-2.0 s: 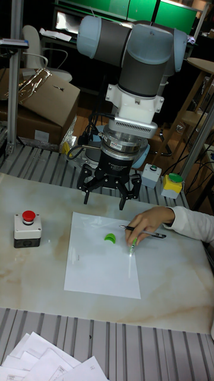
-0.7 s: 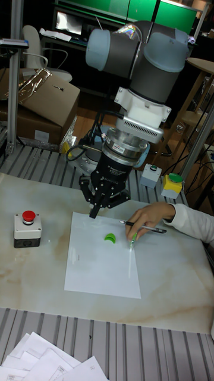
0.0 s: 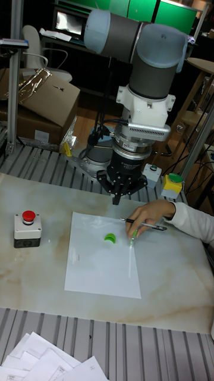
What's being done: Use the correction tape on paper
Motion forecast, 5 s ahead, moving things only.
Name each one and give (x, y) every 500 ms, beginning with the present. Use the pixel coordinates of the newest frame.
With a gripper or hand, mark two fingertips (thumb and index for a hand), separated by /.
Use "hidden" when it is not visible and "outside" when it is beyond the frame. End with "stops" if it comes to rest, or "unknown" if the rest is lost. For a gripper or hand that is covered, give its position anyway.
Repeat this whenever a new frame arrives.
green correction tape dispenser: (133, 233) (133, 233) (133, 232) (134, 228) (134, 225) (134, 222) (134, 220) (132, 218) (130, 216) (129, 214) (129, 213)
white sheet of paper: (102, 255) (102, 255) (102, 255) (102, 255) (103, 255) (105, 253) stops
black and clear pen: (143, 224) (144, 221) (144, 219) (143, 216) (143, 213) (144, 211) (143, 210) (141, 210) (139, 210) (137, 205) (135, 202)
black two-finger gripper: (114, 204)/(117, 205) (119, 212)/(122, 213) (126, 219)/(129, 219) (135, 221)/(138, 222) (137, 219)/(140, 220) (135, 215)/(139, 216) (132, 213)/(139, 213) (125, 211)/(141, 211) (118, 209)/(143, 208) (121, 210)/(142, 211) (123, 211)/(140, 212)
human hand: (136, 237)/(129, 238) (136, 234)/(129, 235) (137, 232)/(129, 232) (137, 229)/(130, 229) (137, 227)/(130, 226) (137, 224)/(129, 223) (137, 222)/(129, 220) (135, 220)/(126, 217) (133, 218)/(124, 213) stops

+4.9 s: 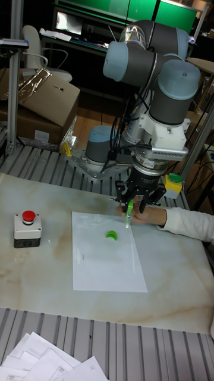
green correction tape dispenser: (129, 213) (128, 212) (126, 210) (127, 209) (127, 208) (126, 207) (124, 206) (113, 211) (96, 220) (90, 224) (90, 226)
black and clear pen: (135, 202) (135, 201) (135, 201) (136, 201) (136, 201) (136, 201) (134, 201) (131, 209) (127, 222) (124, 229) (122, 232)
black two-finger gripper: (124, 212)/(141, 213) (121, 208)/(136, 209) (118, 205)/(131, 206) (120, 205)/(131, 206) (122, 205)/(131, 206) (122, 204)/(130, 205) (119, 203)/(128, 204) (109, 207)/(117, 209) (92, 216)/(101, 217) (86, 220)/(94, 222) (86, 222)/(95, 224)
human hand: (132, 218)/(124, 212) (131, 216)/(123, 213) (130, 213)/(122, 213) (131, 212)/(122, 212) (131, 212)/(122, 210) (130, 211)/(120, 210) (127, 211)/(114, 211) (123, 220)/(112, 218) (119, 236)/(111, 230) (118, 244)/(108, 237) (121, 249)/(104, 239)

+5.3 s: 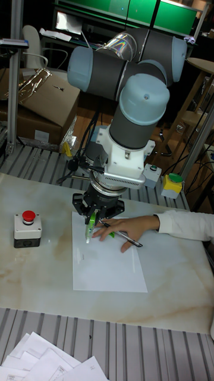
green correction tape dispenser: (91, 227) (89, 237) (87, 247) (86, 250) (86, 248) (85, 246) (85, 246) (85, 248) (85, 248) (85, 247) (85, 246)
black two-finger gripper: (87, 224)/(95, 225) (85, 233)/(93, 235) (83, 243)/(92, 244) (82, 246)/(91, 247) (82, 245)/(90, 246) (81, 243)/(90, 244) (81, 243)/(89, 244) (81, 244)/(89, 245) (81, 244)/(89, 245) (81, 243)/(89, 244) (81, 242)/(89, 243)

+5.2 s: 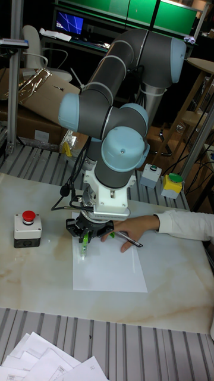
green correction tape dispenser: (85, 245) (84, 244) (84, 243) (84, 240) (85, 239) (86, 238) (87, 239) (87, 242) (87, 244) (86, 246) (86, 246)
black two-finger gripper: (81, 242)/(89, 243) (80, 241)/(88, 242) (80, 240)/(88, 241) (80, 237)/(88, 238) (81, 236)/(89, 237) (83, 234)/(91, 235) (83, 235)/(91, 236) (83, 238)/(91, 239) (82, 240)/(90, 241) (82, 242)/(90, 243) (82, 242)/(90, 243)

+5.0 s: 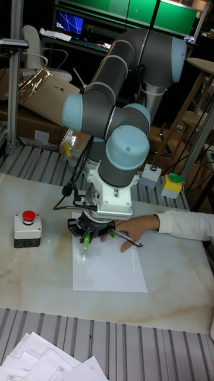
green correction tape dispenser: (86, 246) (85, 245) (85, 244) (83, 243) (85, 242) (87, 242) (89, 242) (87, 244) (87, 246) stops
black two-finger gripper: (82, 242)/(90, 243) (81, 241)/(89, 242) (81, 240)/(89, 241) (79, 239)/(87, 240) (81, 238)/(89, 239) (83, 238)/(91, 239) (85, 238)/(93, 239) (83, 240)/(91, 241) (82, 242)/(91, 243) stops

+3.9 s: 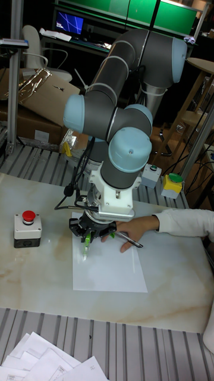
green correction tape dispenser: (87, 246) (86, 246) (86, 245) (85, 245) (85, 244) (85, 244) (84, 241) (83, 239) (84, 235) (86, 229) (86, 236)
black and clear pen: (121, 234) (121, 234) (121, 234) (121, 234) (121, 234) (121, 234) (121, 234) (121, 234) (122, 233) (124, 231) (126, 225)
black two-finger gripper: (83, 242)/(91, 243) (82, 242)/(90, 243) (82, 241)/(90, 242) (81, 241)/(89, 242) (81, 241)/(89, 242) (81, 240)/(89, 241) (80, 237)/(88, 238) (79, 235)/(87, 236) (80, 230)/(89, 231) (83, 224)/(91, 225) (82, 229)/(91, 231)
human hand: (121, 252)/(102, 241) (121, 252)/(102, 241) (121, 252)/(103, 241) (121, 252)/(103, 241) (121, 252)/(103, 241) (121, 252)/(103, 241) (121, 252)/(103, 241) (121, 252)/(103, 241) (122, 250)/(104, 240) (122, 248)/(105, 237) (124, 237)/(110, 229)

